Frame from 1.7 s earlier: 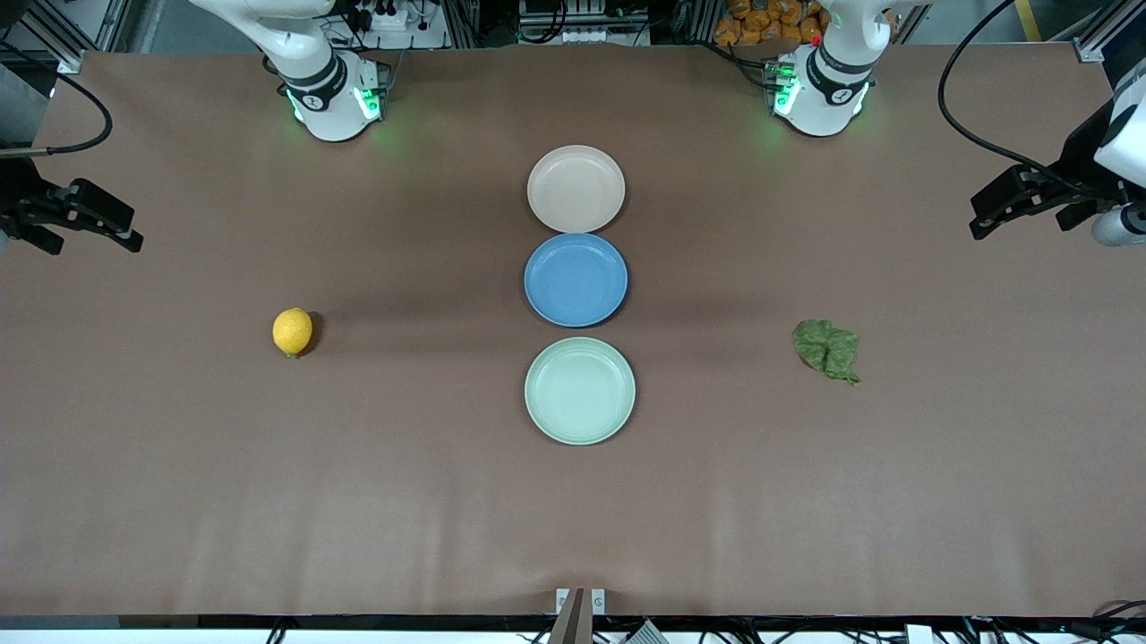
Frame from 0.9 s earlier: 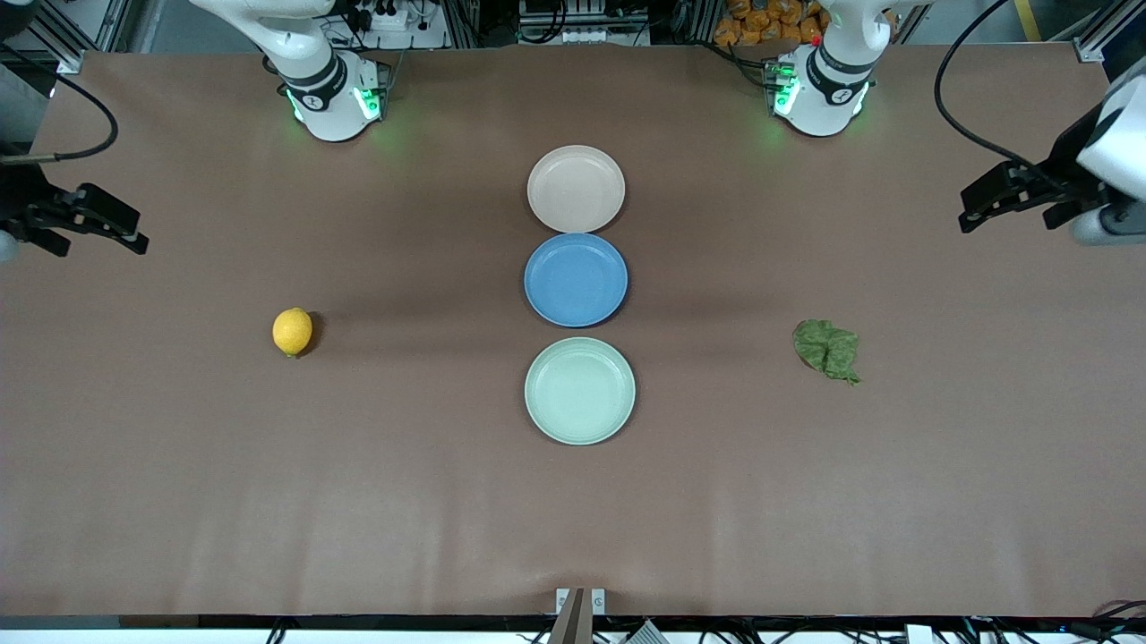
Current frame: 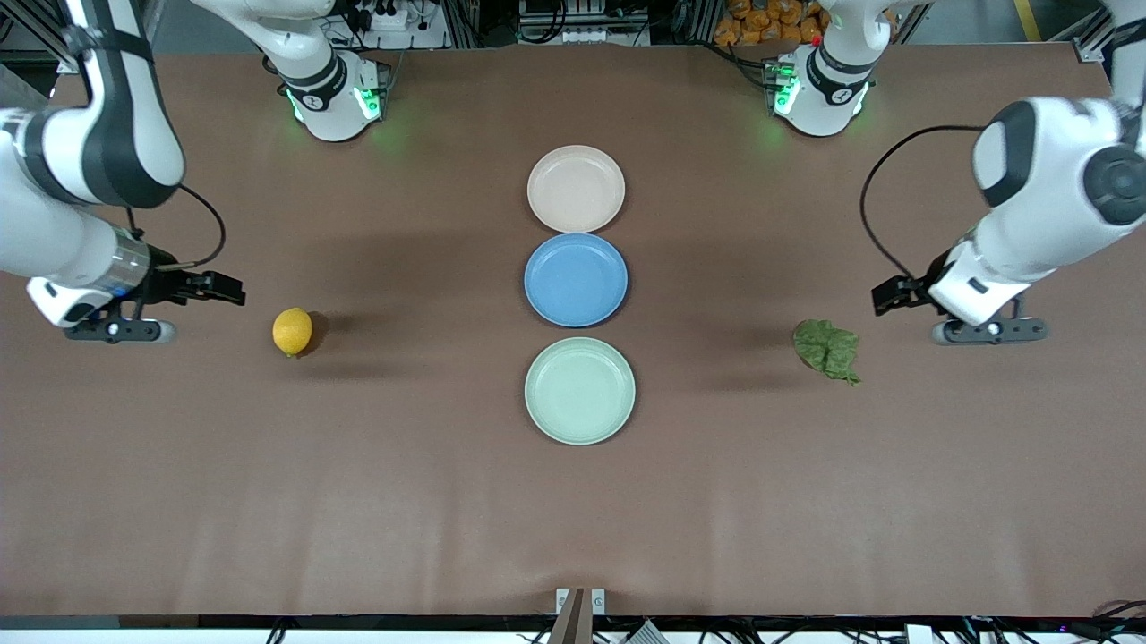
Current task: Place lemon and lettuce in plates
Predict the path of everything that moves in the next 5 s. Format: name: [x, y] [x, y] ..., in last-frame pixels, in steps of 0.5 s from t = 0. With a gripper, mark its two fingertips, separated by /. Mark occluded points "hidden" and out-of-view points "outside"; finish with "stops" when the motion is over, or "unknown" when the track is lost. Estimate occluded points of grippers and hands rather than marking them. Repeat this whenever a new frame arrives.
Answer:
yellow lemon: [292, 331] [292, 331] [292, 331] [292, 331] [292, 331] [292, 331] [299, 324] [309, 313] [320, 302] [357, 280] [398, 255]
green lettuce leaf: [827, 349] [827, 349] [827, 349] [828, 352] [829, 358] [830, 364] [787, 366] [716, 366] [644, 365] [608, 370] [579, 375]
robot's left gripper: [879, 312]/[936, 310] [841, 323]/[891, 321] [818, 347]/[862, 345] [826, 355]/[847, 354] [837, 361]/[839, 361] [844, 375]/[846, 375] [811, 374]/[814, 374] [712, 358]/[715, 359] [649, 367]/[651, 368] [604, 378]/[606, 378] [583, 375]/[586, 375]
robot's right gripper: [187, 299]/[241, 300] [214, 298]/[262, 300] [232, 304]/[278, 306] [249, 310]/[293, 312] [271, 317]/[313, 320] [279, 318]/[319, 320] [290, 321]/[318, 323] [281, 316]/[311, 317] [313, 290]/[342, 290] [341, 271]/[371, 267] [386, 241]/[418, 238]

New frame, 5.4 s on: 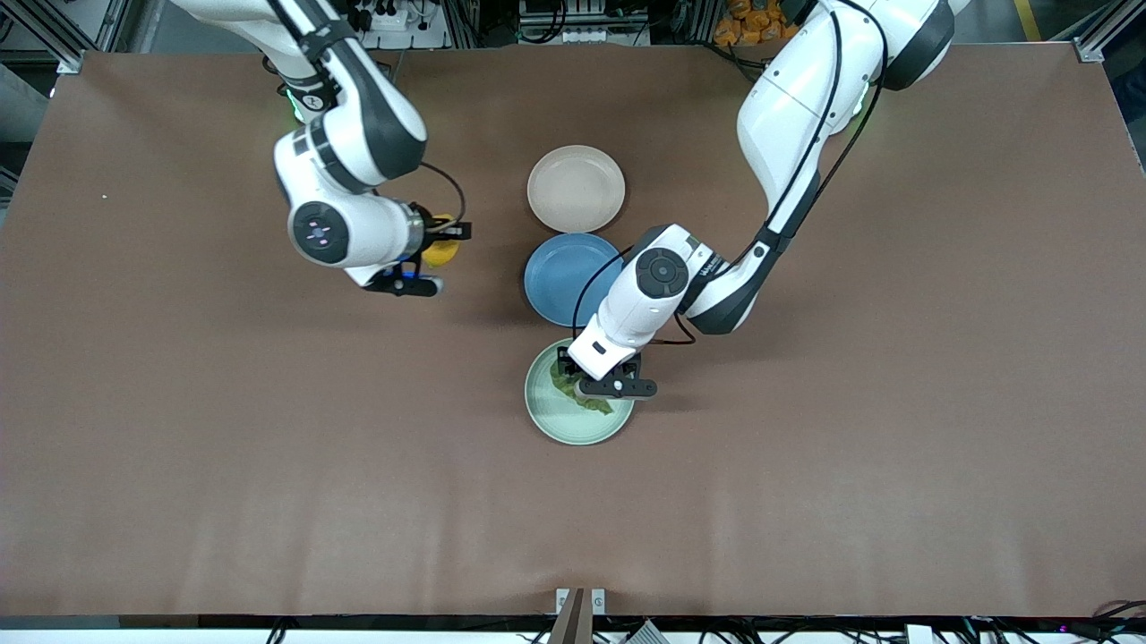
yellow lemon: [439, 241] [506, 222] [560, 189] hidden hidden [562, 188] stops
robot's left gripper: [567, 380]/[593, 381] [608, 391]/[661, 387] [738, 378]/[799, 376] [859, 323]/[929, 329] [941, 255]/[1019, 255] [959, 236]/[1040, 234] [969, 226]/[1050, 223] stops
robot's right gripper: [430, 225]/[464, 227] [490, 207]/[523, 212] [548, 172]/[579, 178] [560, 173]/[589, 179] [549, 175]/[588, 190] [521, 199]/[563, 214] [467, 241]/[513, 251] [407, 276]/[454, 282] [335, 307]/[383, 308] [299, 317]/[346, 316] [287, 285]/[335, 284]

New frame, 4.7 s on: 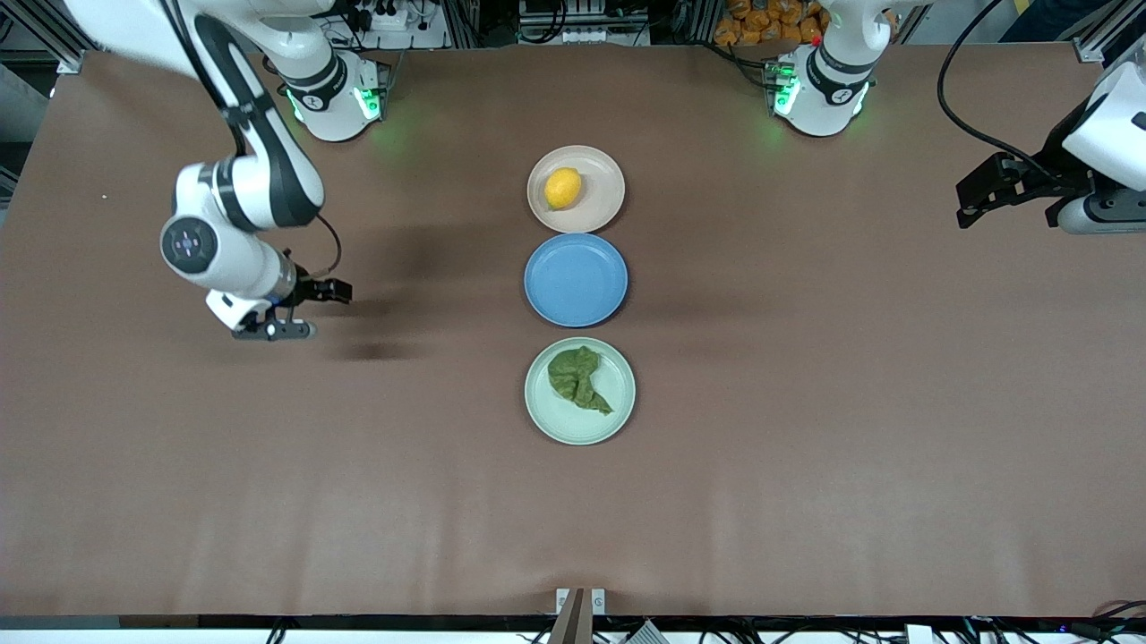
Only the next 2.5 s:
robot's right gripper: [298, 301]/[344, 300] [266, 291]/[316, 290] [185, 296]/[248, 293] [107, 255]/[179, 253] [84, 231]/[160, 229] [79, 230]/[154, 228]

